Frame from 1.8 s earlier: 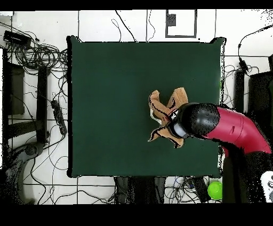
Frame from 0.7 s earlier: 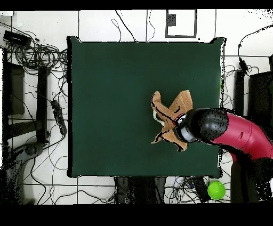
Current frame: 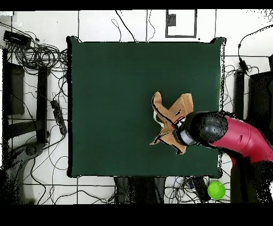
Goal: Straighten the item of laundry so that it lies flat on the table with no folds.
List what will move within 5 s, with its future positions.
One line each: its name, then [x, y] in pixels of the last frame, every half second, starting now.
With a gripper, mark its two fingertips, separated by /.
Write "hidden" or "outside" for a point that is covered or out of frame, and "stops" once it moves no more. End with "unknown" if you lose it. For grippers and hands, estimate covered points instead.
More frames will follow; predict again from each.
tan towel: [174, 124] [180, 131] [190, 140] [194, 140] stops
gripper: [184, 132]/[184, 132] [189, 137]/[189, 137] [201, 146]/[201, 146] [205, 149]/[211, 157] [205, 150]/[211, 158] [200, 148]/[206, 156] [190, 146]/[197, 153] [187, 144]/[193, 152] [184, 140]/[190, 147] [179, 137]/[185, 144] [175, 139]/[181, 145]

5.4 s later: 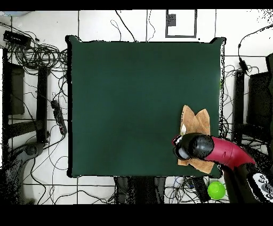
tan towel: [196, 141] [196, 141] [196, 141] [195, 141] [195, 141] [195, 141] [195, 141] [193, 139] [189, 137] [185, 135] [179, 134]
gripper: [178, 143]/[184, 150] [186, 151]/[192, 157] [188, 153]/[194, 159] [184, 151]/[189, 157] [184, 151]/[190, 157] [187, 154]/[187, 154] [187, 154]/[187, 154] [182, 152]/[182, 152] [176, 148]/[176, 148] [169, 145]/[169, 145] [158, 142]/[158, 142]

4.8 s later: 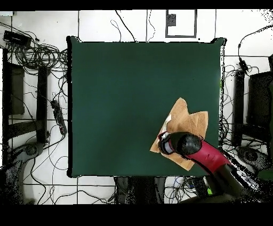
tan towel: [182, 134] [176, 133] [170, 132] [167, 131] [161, 129] [153, 128] [148, 127] stops
gripper: [162, 143]/[162, 143] [153, 140]/[153, 140] [147, 138]/[147, 138] [142, 136]/[142, 136] [135, 133]/[135, 133] [126, 131]/[126, 131] [121, 129]/[123, 132] [120, 127]/[124, 134] [124, 129]/[128, 136] [145, 135]/[151, 141] [162, 132]/[168, 138]

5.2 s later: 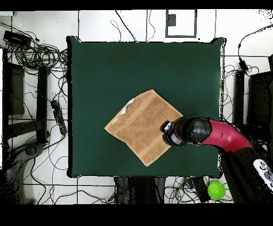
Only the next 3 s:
gripper: [164, 131]/[170, 137] [165, 135]/[172, 142] [157, 142]/[163, 149] [149, 143]/[154, 150] [154, 141]/[158, 149] [161, 144]/[165, 152] [157, 150]/[160, 158]

